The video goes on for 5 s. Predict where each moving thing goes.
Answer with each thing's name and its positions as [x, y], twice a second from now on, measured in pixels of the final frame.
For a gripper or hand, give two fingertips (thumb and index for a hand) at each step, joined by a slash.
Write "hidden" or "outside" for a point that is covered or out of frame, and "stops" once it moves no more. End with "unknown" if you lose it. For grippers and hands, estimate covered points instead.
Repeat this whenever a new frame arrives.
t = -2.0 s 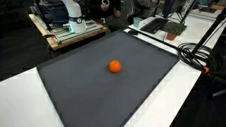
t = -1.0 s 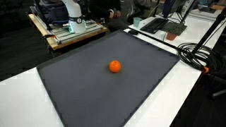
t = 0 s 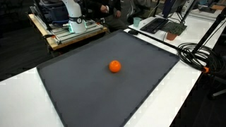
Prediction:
human hand on the left: [106, 7]/[107, 11] [107, 10]/[108, 13] [108, 8]/[109, 11] [109, 13]/[110, 15] [109, 21]/[110, 23] [107, 11]/[109, 14] [107, 15]/[108, 17] [106, 15]/[107, 18] [107, 16]/[108, 18] stops
gripper: [110, 4]/[111, 7] [110, 18]/[108, 17] [108, 18]/[105, 18] [111, 24]/[105, 23] [124, 25]/[112, 27] [123, 30]/[111, 32] [122, 41]/[110, 39] [122, 49]/[110, 46] [121, 51]/[109, 48] [122, 58]/[110, 54] [122, 59]/[110, 55]

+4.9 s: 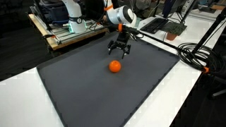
human hand on the left: [106, 16]/[108, 19] [106, 18]/[108, 21] [106, 19]/[108, 22] [107, 21]/[108, 23] [107, 21]/[108, 24] [107, 21]/[108, 24] [107, 21]/[108, 24] [107, 22]/[109, 25] [108, 24]/[109, 26] stops
gripper: [122, 58]/[110, 55] [121, 59]/[109, 56] [121, 61]/[109, 57] [121, 63]/[109, 59] [121, 65]/[109, 61] [118, 66]/[111, 64] [118, 66]/[109, 63] [122, 65]/[109, 61] [122, 68]/[110, 63] [120, 71]/[108, 66] [119, 73]/[107, 67]

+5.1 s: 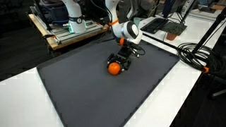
orange: [114, 68] [114, 68] [115, 68] [116, 67] [117, 66] [119, 64] [119, 61] [119, 61] [119, 61] [118, 62] [118, 64]
human hand on the left: [107, 25]/[108, 27] [108, 23]/[109, 26] [108, 22]/[109, 25] [108, 21]/[110, 24] [108, 20]/[110, 24] [108, 18]/[110, 22] [108, 17]/[110, 20] [109, 14]/[111, 17] [108, 14]/[111, 17] [108, 15]/[110, 19] [108, 17]/[110, 20]
gripper: [119, 74]/[108, 68] [118, 74]/[108, 69] [119, 73]/[109, 68] [121, 71]/[111, 67] [121, 71]/[111, 67] [123, 69]/[113, 64] [123, 66]/[113, 61] [123, 66]/[113, 61] [123, 66]/[113, 61] [122, 67]/[112, 62] [121, 70]/[111, 64]

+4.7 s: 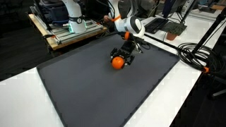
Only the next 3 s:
human hand on the left: [108, 16]/[110, 19] [108, 17]/[110, 20] [108, 16]/[110, 19] [106, 8]/[108, 11] [105, 1]/[106, 4] outside outside
gripper: [122, 68]/[111, 63] [120, 71]/[110, 66] [121, 72]/[110, 66] [123, 70]/[111, 64] [128, 57]/[115, 52] [135, 38]/[121, 38] [131, 23]/[119, 26]

